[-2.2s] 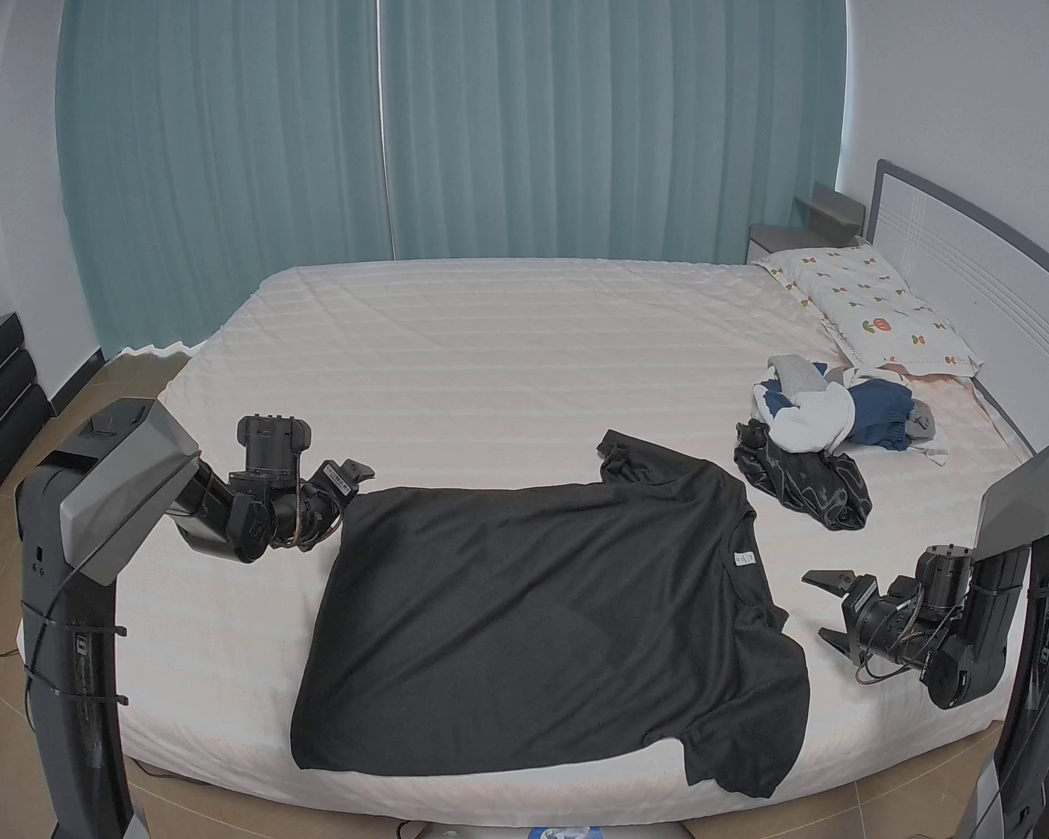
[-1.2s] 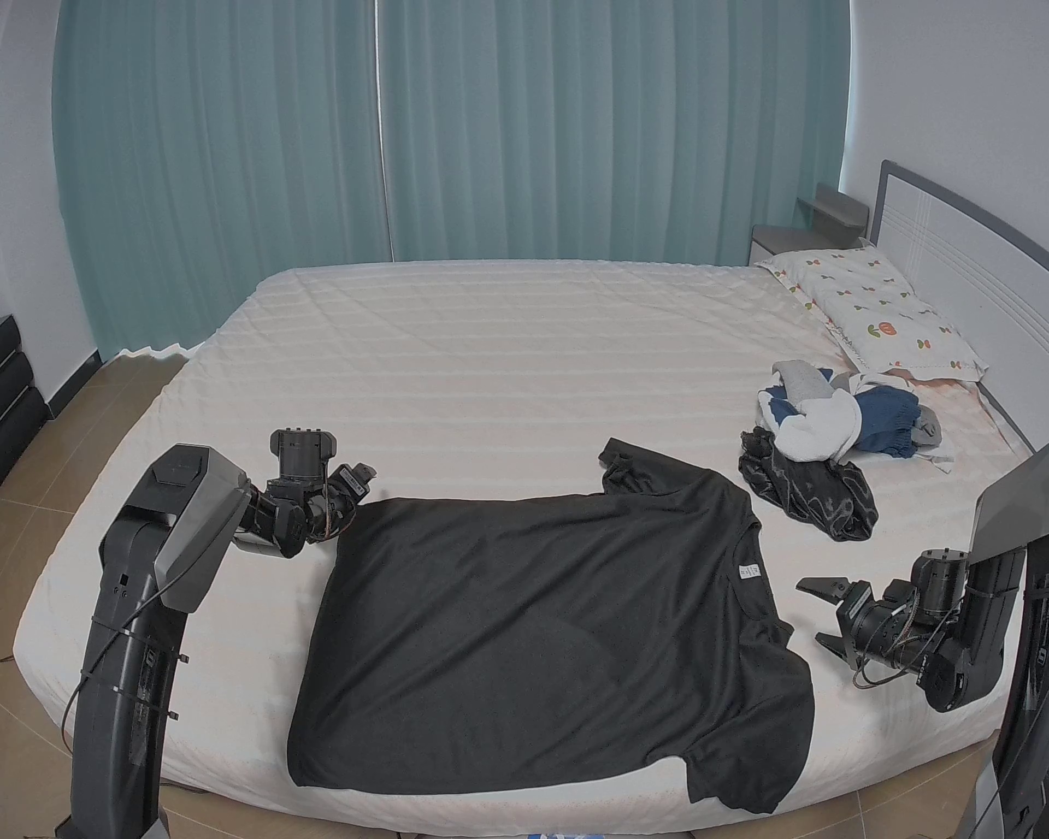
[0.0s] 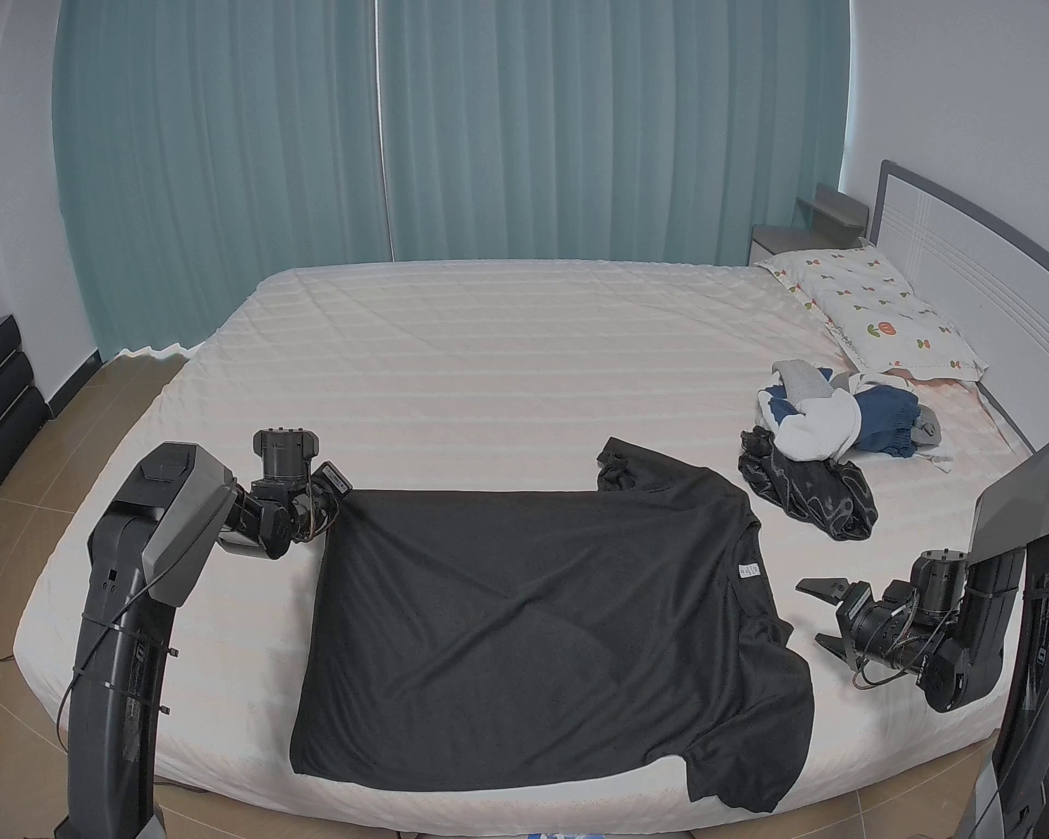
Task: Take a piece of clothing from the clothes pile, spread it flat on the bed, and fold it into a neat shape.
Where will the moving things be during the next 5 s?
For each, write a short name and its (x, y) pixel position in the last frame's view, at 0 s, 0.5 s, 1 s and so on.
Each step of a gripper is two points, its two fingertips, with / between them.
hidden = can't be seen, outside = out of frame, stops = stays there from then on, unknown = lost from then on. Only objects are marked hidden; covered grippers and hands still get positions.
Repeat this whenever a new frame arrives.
black T-shirt: (557, 624) (551, 623) (549, 624) (549, 624) (549, 624) (549, 617) (549, 586) stops
robot's left gripper: (331, 492)/(334, 489) (317, 486)/(319, 483) (311, 486)/(313, 484) (292, 511)/(330, 468) (301, 528)/(336, 478) (291, 600)/(327, 548) (290, 652)/(341, 622) (292, 675)/(351, 657) (303, 691)/(344, 683) (298, 707)/(302, 707) (275, 703)/(278, 703)
robot's right gripper: (802, 580)/(820, 631) (802, 580)/(820, 631) (802, 580)/(820, 631) (802, 580)/(820, 630) (802, 574)/(821, 624) (798, 582)/(818, 632) (797, 585)/(817, 635) (797, 586)/(818, 635) (797, 586)/(818, 635) (795, 607)/(822, 650) (770, 655)/(808, 684)

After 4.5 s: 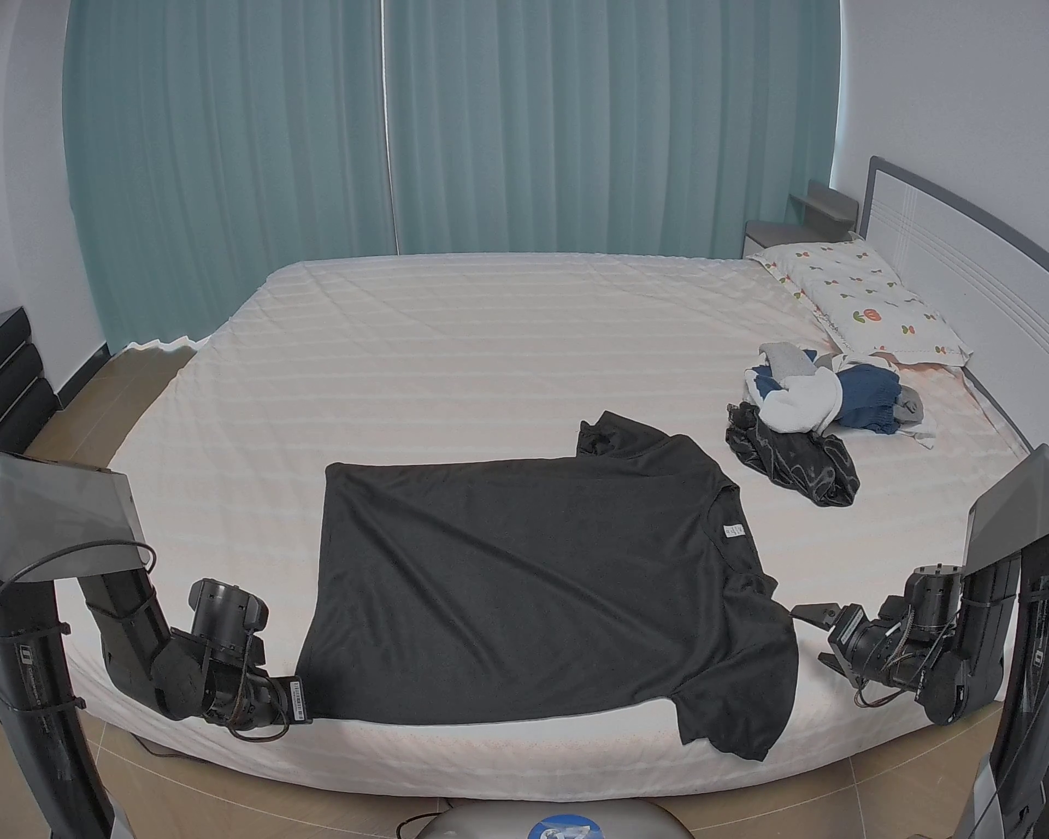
black T-shirt: (549, 582) (547, 581) (545, 581) (543, 580) (547, 580) (541, 587) (541, 587) (541, 587) (541, 600) (541, 617) (541, 623)
robot's left gripper: (298, 707)/(302, 707) (275, 703)/(278, 703) (271, 691)/(275, 691) (271, 689)/(275, 688) (266, 690)/(270, 690) (264, 696)/(268, 696) (267, 704)/(274, 704) (242, 691)/(311, 685) (256, 662)/(320, 639) (258, 659)/(320, 636) (259, 668)/(322, 645)
robot's right gripper: (795, 607)/(822, 650) (770, 655)/(808, 684) (747, 690)/(785, 704) (788, 700)/(791, 700) (813, 713)/(816, 713) (812, 740)/(814, 740) (806, 734)/(809, 733) (807, 667)/(809, 667) (786, 602)/(790, 603) (736, 545)/(780, 574) (728, 544)/(772, 574)

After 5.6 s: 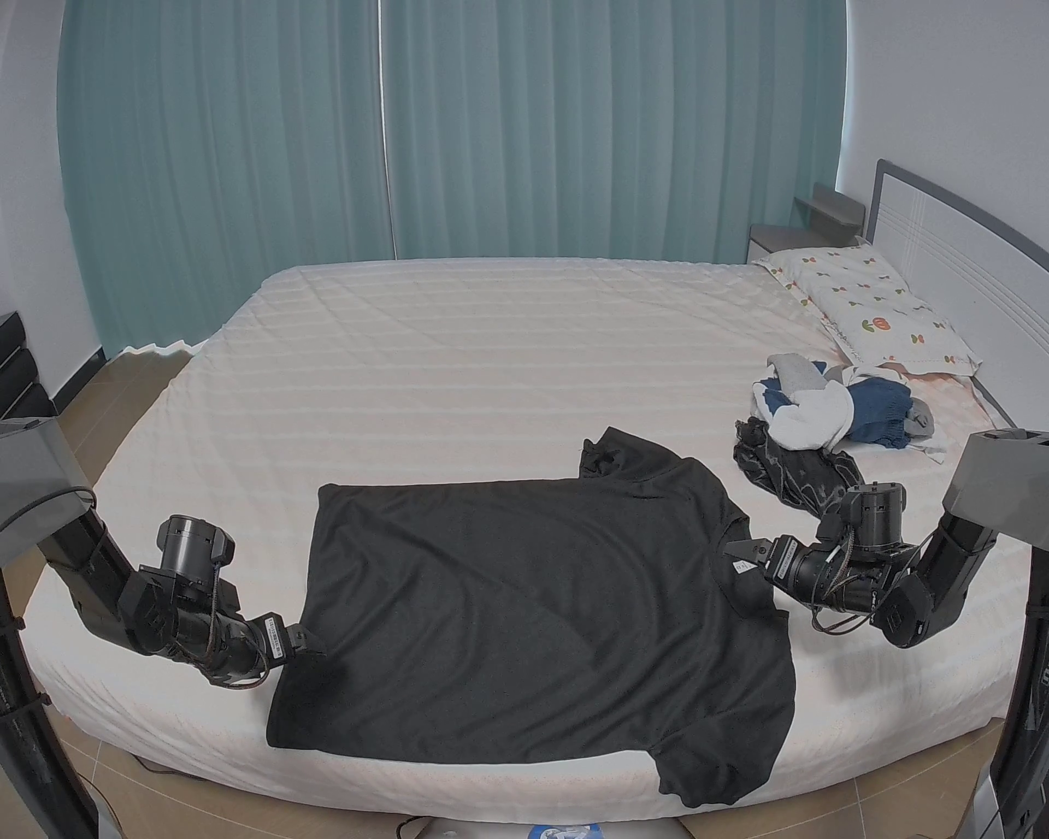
black T-shirt: (541, 611) (543, 609) (571, 610) (589, 614) stops
robot's left gripper: (261, 671)/(323, 649) (260, 671)/(323, 648) (260, 668)/(323, 645) (266, 664)/(326, 634) (278, 664)/(336, 628) stops
robot's right gripper: (730, 543)/(773, 573) (729, 542)/(773, 573) (727, 537)/(772, 567) (727, 482)/(771, 515) (719, 449)/(762, 484) (726, 441)/(770, 472) (734, 448)/(775, 478) (763, 463)/(765, 464) (775, 467)/(778, 469) (769, 466)/(775, 470) (762, 476)/(806, 505)

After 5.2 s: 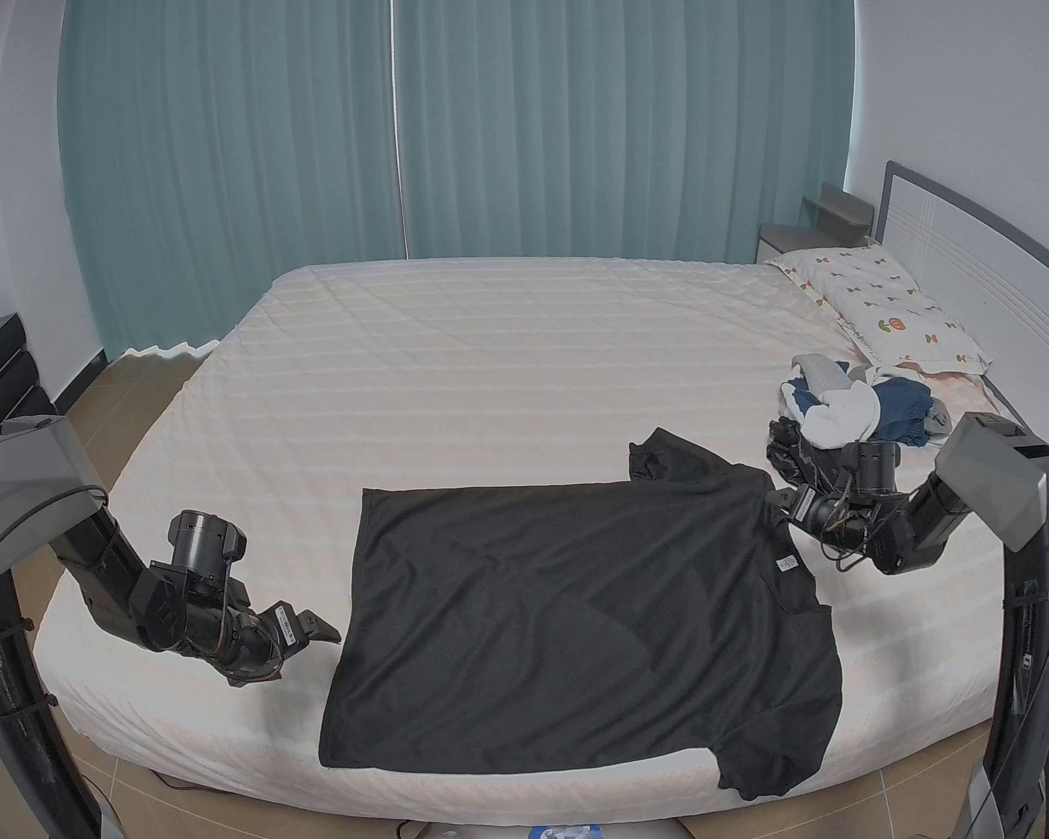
black T-shirt: (595, 614) (593, 585) (591, 563) (591, 562) (590, 560) stops
robot's left gripper: (281, 672)/(339, 637) (289, 685)/(348, 652) (308, 687)/(372, 660) (331, 685)/(399, 671) (336, 684)/(403, 671) (362, 676)/(366, 676) (371, 656)/(374, 655) (373, 645)/(376, 643) stops
robot's right gripper: (772, 492)/(817, 522) (793, 573)/(836, 610) (796, 606)/(829, 652) (801, 600)/(829, 643) (796, 612)/(826, 654) (797, 613)/(826, 655) (799, 615)/(830, 654) (798, 612)/(833, 646) (785, 604)/(822, 636) (805, 594)/(807, 596) (795, 564)/(807, 572)

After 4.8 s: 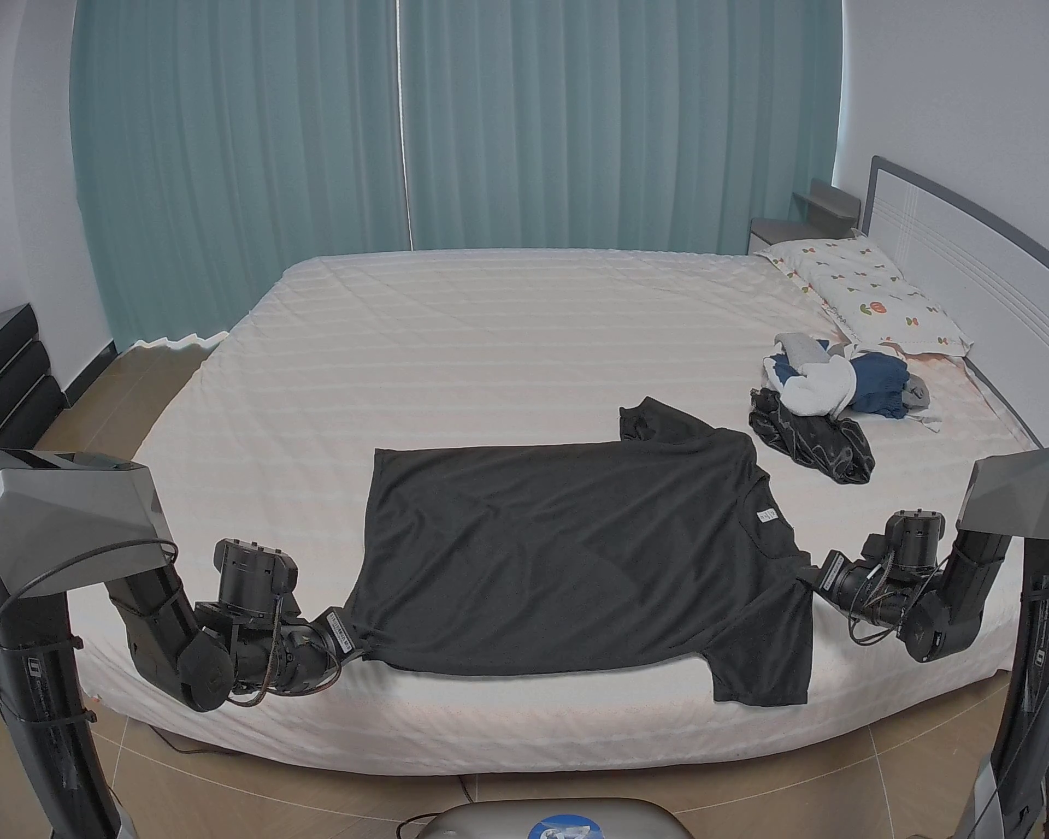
black T-shirt: (588, 552) (588, 554) (588, 554) (588, 554) (590, 554) (592, 557) (592, 567) (593, 576) (593, 590) (592, 600) (592, 584)
robot's left gripper: (366, 649)/(370, 646) (367, 648)/(370, 646) (367, 649)/(370, 646) (367, 648)/(370, 646) (367, 649)/(370, 646) (362, 658)/(365, 656) (350, 671)/(353, 669) (346, 698)/(350, 697) (336, 729)/(340, 728) (333, 746)/(337, 746) (326, 688)/(330, 687)
robot's right gripper: (803, 568)/(805, 570) (798, 569)/(837, 593) (788, 610)/(826, 625) (771, 620)/(810, 633) (800, 626)/(801, 627) (827, 640)/(829, 641) (844, 649)/(846, 650) (852, 656)/(853, 657) (855, 678)/(857, 679) (870, 676)/(871, 676) (866, 639)/(868, 640)

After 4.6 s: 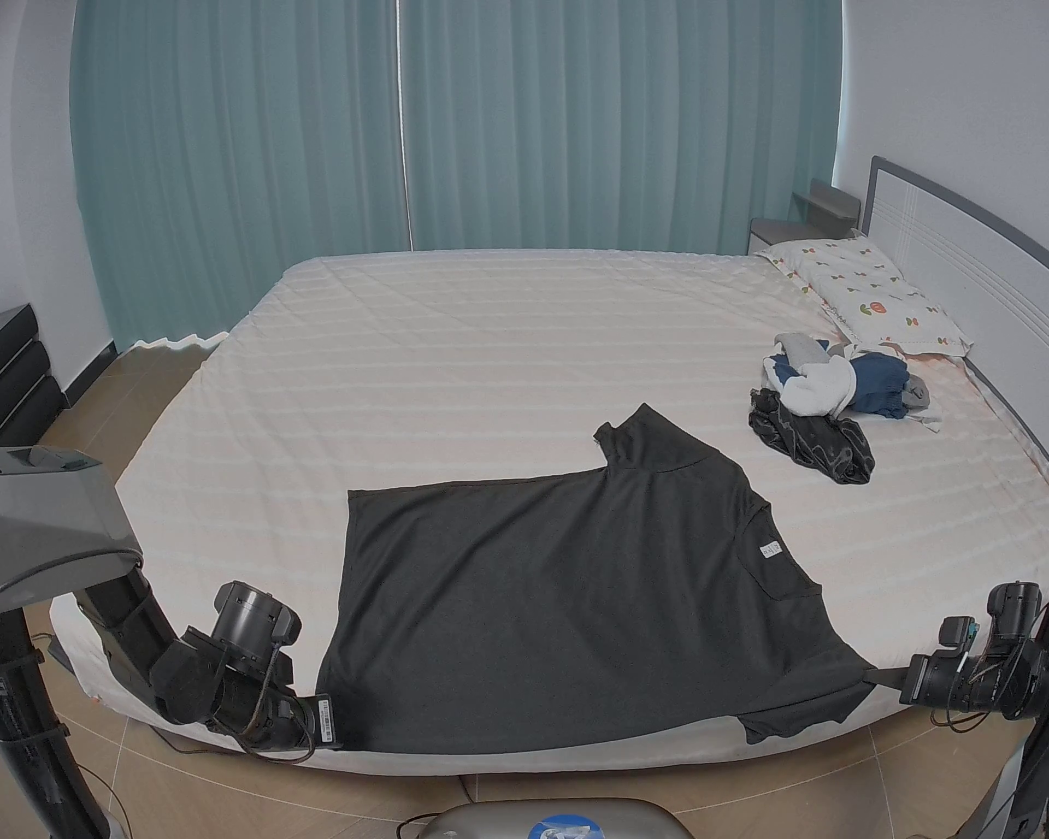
black T-shirt: (592, 601) (592, 580) (592, 571) (591, 565) (590, 562) (587, 560) (585, 560) (585, 560) (585, 560) (585, 569) (582, 579)
robot's left gripper: (332, 738)/(337, 737) (327, 675)/(330, 674) (330, 633)/(334, 631) (319, 630)/(323, 628) (329, 608)/(333, 606) (342, 597)/(346, 594) (352, 590)/(355, 588) (350, 593)/(369, 580) (309, 598)/(354, 550) (307, 615)/(348, 560) (311, 621)/(353, 567)
robot's right gripper: (869, 670)/(871, 671) (866, 629)/(868, 629) (863, 587)/(864, 588) (871, 585)/(873, 585) (862, 576)/(863, 576) (829, 562)/(831, 562) (814, 558)/(816, 559) (802, 557)/(808, 561) (813, 526)/(842, 561) (837, 537)/(848, 596) (834, 550)/(844, 606)

